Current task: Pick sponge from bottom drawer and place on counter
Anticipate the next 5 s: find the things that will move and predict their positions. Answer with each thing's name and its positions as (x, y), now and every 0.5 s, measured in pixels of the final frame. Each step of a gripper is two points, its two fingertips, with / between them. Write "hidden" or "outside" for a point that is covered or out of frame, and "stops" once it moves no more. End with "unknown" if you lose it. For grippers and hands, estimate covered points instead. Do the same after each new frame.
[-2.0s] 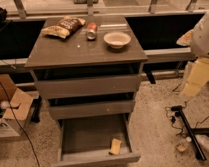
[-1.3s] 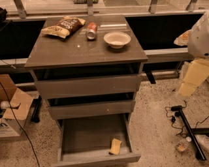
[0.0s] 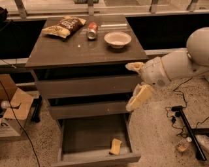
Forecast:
robot gripper: (126, 66)/(128, 109) (125, 69)/(127, 111) (123, 77)/(124, 116) (121, 88)/(119, 124) (119, 99)/(114, 131) (119, 106)/(113, 135) (117, 108)/(111, 137) (114, 113)/(108, 138) (115, 119)/(107, 143) (115, 122)/(107, 144) (116, 124)/(107, 145)

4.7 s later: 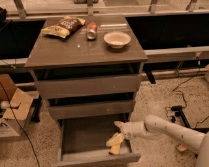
robot gripper: (115, 123)/(107, 145) (116, 124)/(107, 145) (118, 126)/(107, 145) (119, 127)/(107, 145) (120, 129)/(108, 144) (119, 130)/(107, 145) (119, 132)/(105, 146) (119, 135)/(105, 149) (120, 140)/(105, 152) (120, 142)/(107, 152) (118, 144)/(109, 149)

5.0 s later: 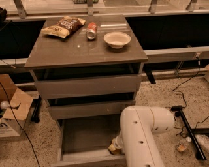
yellow sponge: (116, 146) (113, 144) (111, 141) (111, 137) (116, 132) (118, 122) (119, 117) (117, 111) (113, 93) (108, 75) (98, 56)
robot gripper: (118, 144)/(109, 149) (116, 140)/(107, 146) (113, 135)/(106, 142) (112, 129)/(106, 139) (116, 123)/(111, 137) (118, 112)/(114, 129) (118, 107)/(114, 125) (116, 100)/(113, 119) (110, 82)/(108, 102) (104, 64)/(104, 85) (92, 45)/(97, 68)

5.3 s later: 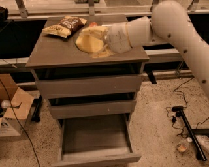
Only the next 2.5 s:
yellow sponge: (90, 43) (89, 39) (87, 35) (87, 32) (90, 39) (92, 46)
robot gripper: (82, 32)/(91, 56) (80, 28)/(90, 51) (79, 24)/(89, 46) (79, 21)/(89, 43) (82, 30)/(91, 50) (85, 38)/(92, 56)

